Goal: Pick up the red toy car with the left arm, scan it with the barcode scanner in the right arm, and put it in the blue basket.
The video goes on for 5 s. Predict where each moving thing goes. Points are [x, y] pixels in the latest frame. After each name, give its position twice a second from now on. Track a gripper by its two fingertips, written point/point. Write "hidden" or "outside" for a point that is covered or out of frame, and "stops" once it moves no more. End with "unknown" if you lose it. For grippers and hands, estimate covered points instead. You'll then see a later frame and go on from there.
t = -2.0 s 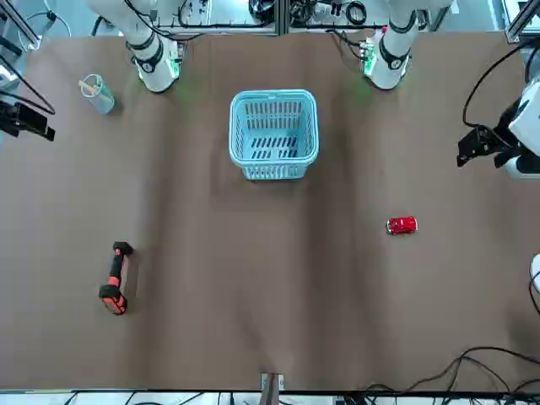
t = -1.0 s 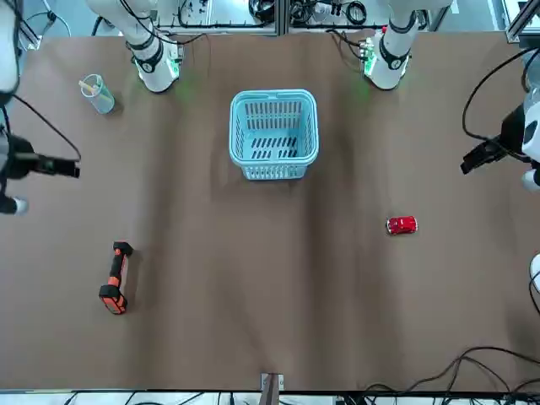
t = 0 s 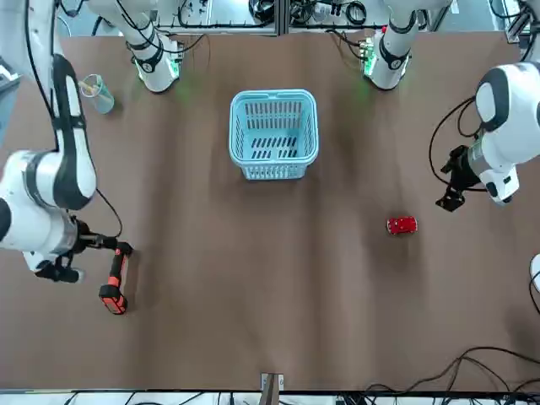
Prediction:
red toy car: [402, 225] [402, 225] [402, 225] [402, 225] [402, 225] [401, 227] [379, 233] [339, 220] [306, 207] [284, 193] [270, 182]
black and orange barcode scanner: [116, 279] [116, 279] [116, 279] [116, 279] [116, 279] [116, 279] [116, 279] [126, 262] [137, 234] [147, 189] [153, 169]
left gripper: [116, 248]/[116, 240] [126, 267]/[126, 257] [127, 272]/[125, 262] [129, 274]/[125, 264] [126, 275]/[123, 266] [123, 274]/[121, 266] [122, 274]/[121, 266] [130, 260]/[129, 252] [138, 234]/[137, 227] [146, 192]/[144, 184] [151, 174]/[148, 166]
right gripper: [450, 211]/[437, 203] [435, 222]/[425, 214] [424, 232]/[417, 221] [418, 239]/[412, 218] [408, 238]/[405, 217] [408, 239]/[405, 219] [388, 246]/[385, 224] [348, 232]/[344, 211] [314, 219]/[311, 198] [289, 205]/[288, 185] [274, 194]/[273, 174]

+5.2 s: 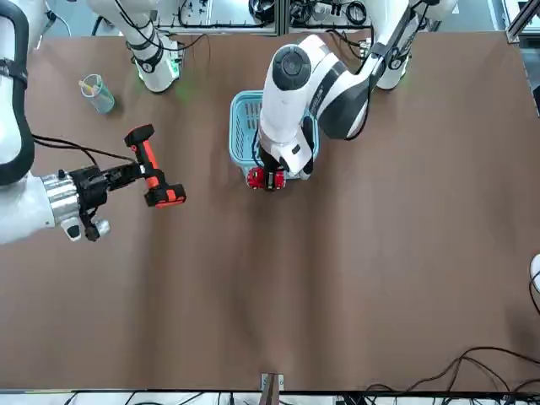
red toy car: [267, 178] [264, 175] [263, 174] [262, 173] [262, 173] [262, 173] [262, 162] [264, 131] [265, 128] [266, 132] [265, 135]
black and orange barcode scanner: [154, 168] [181, 157] [191, 153] [199, 155] [202, 154] [193, 151] [145, 184] [108, 226] [102, 256] [102, 282] [106, 292]
left gripper: [152, 173]/[149, 165] [179, 163]/[175, 155] [188, 158]/[185, 151] [196, 160]/[193, 152] [201, 159]/[197, 151] [191, 156]/[188, 148] [142, 186]/[140, 178] [107, 224]/[107, 216] [103, 252]/[103, 243] [104, 277]/[104, 268] [109, 285]/[109, 276]
right gripper: [270, 190]/[270, 170] [267, 187]/[267, 167] [266, 186]/[266, 166] [266, 185]/[266, 165] [266, 185]/[266, 165] [266, 185]/[266, 165] [264, 173]/[265, 153] [262, 141]/[266, 123] [262, 136]/[267, 120] [262, 140]/[268, 126] [262, 142]/[269, 129]

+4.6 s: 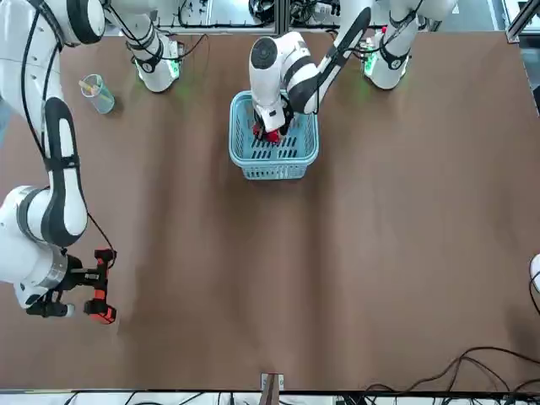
red toy car: [267, 133] [265, 135] [265, 140] [265, 144] [266, 147] stops
left gripper: [105, 282]/[105, 273] [111, 286]/[111, 277] [112, 285]/[112, 276] [112, 286]/[112, 277] [113, 287]/[113, 276] [114, 288]/[113, 274] [105, 283]/[104, 269] [94, 277]/[93, 262] [84, 271]/[82, 256] [66, 222]/[66, 209] [49, 172]/[51, 161]
right gripper: [262, 141]/[268, 127] [262, 142]/[269, 129] [262, 147]/[269, 134] [262, 150]/[269, 138] [258, 152]/[272, 142] [255, 154]/[275, 146] [269, 159]/[282, 150] [288, 165]/[291, 153] [306, 170]/[300, 157] [365, 161]/[360, 147] [423, 151]/[420, 137]

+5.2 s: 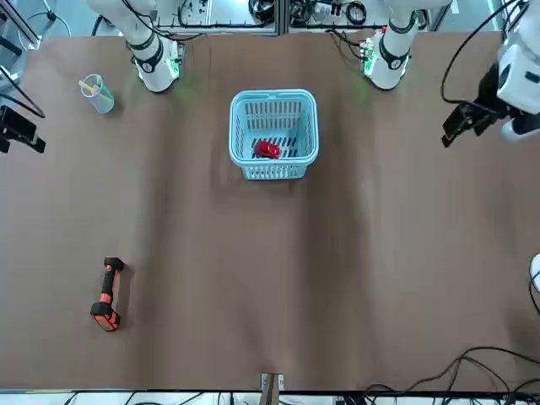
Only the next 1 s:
left gripper: [42, 153]/[45, 143] [49, 164]/[51, 154] [48, 157]/[51, 148]
right gripper: [446, 147]/[444, 133] [465, 150]/[464, 135] [470, 158]/[470, 143]

